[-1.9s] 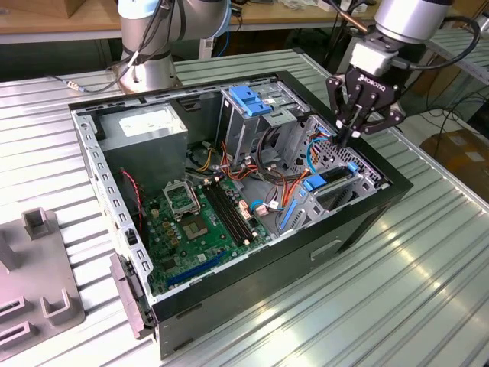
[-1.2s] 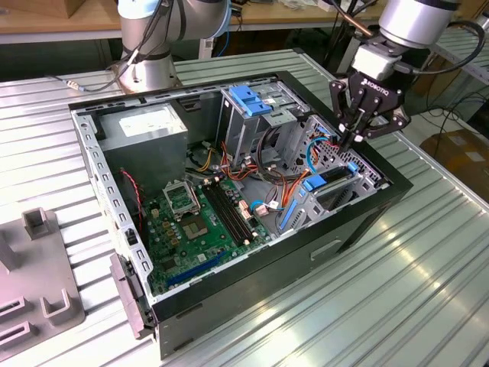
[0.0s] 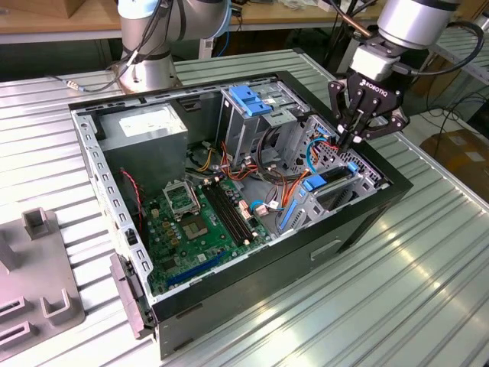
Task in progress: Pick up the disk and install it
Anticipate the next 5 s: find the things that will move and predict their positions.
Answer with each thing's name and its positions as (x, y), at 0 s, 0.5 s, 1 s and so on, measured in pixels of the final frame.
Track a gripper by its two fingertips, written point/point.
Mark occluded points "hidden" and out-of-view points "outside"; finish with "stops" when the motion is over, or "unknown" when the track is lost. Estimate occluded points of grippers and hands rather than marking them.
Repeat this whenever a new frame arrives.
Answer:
multicolored SATA power cable: (325, 144) (326, 146) (326, 147) (326, 149) (325, 150) (325, 151) (325, 152) stops
gripper: (344, 144)/(347, 146) (346, 147)/(349, 149) (345, 147)/(349, 150) (343, 149)/(346, 152) (342, 152)/(346, 154) (342, 153)/(345, 156) (342, 156)/(345, 158) (342, 157)/(345, 160) stops

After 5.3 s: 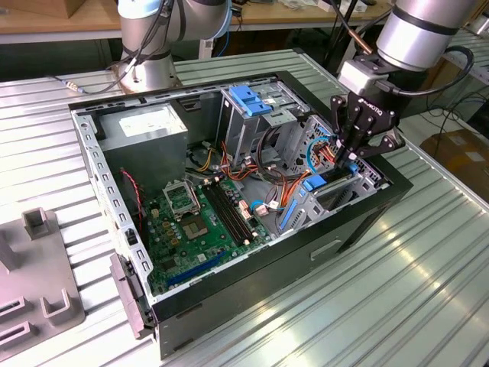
gripper: (342, 160)/(345, 162) (342, 160)/(344, 163) (341, 160)/(344, 163) (341, 160)/(344, 163) (341, 161)/(344, 163) (343, 159)/(344, 159) (343, 159)/(344, 159) (344, 158)/(344, 159) (344, 158)/(344, 159) (343, 157)/(343, 158) (348, 149)/(349, 149)

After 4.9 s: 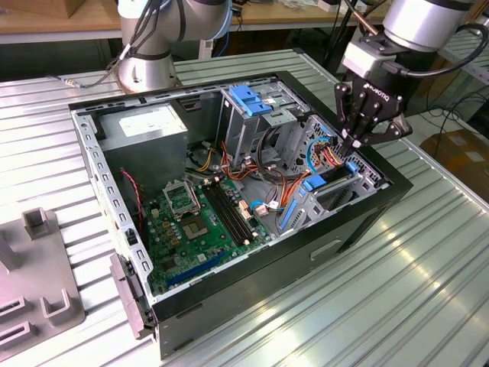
gripper: (347, 151)/(347, 151) (351, 145)/(351, 145) (353, 142)/(353, 142) (351, 142)/(351, 143) (349, 141)/(350, 141) (344, 138)/(345, 138) (337, 133)/(338, 133) (334, 131)/(335, 132) (334, 133)/(334, 133) (333, 133)/(339, 137) (331, 133)/(337, 137)

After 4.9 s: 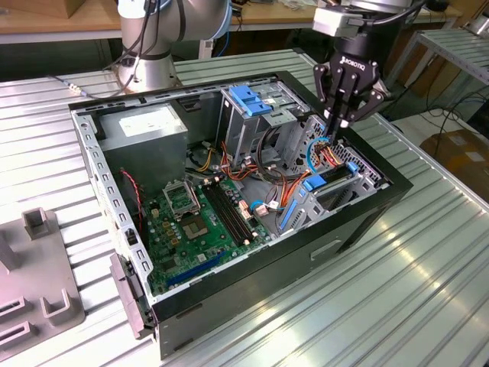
gripper: (331, 133)/(338, 137) (330, 134)/(336, 138) (330, 138)/(336, 142) (334, 142)/(337, 144) (338, 150)/(341, 152) (335, 152)/(338, 154) (331, 157)/(334, 159) stops

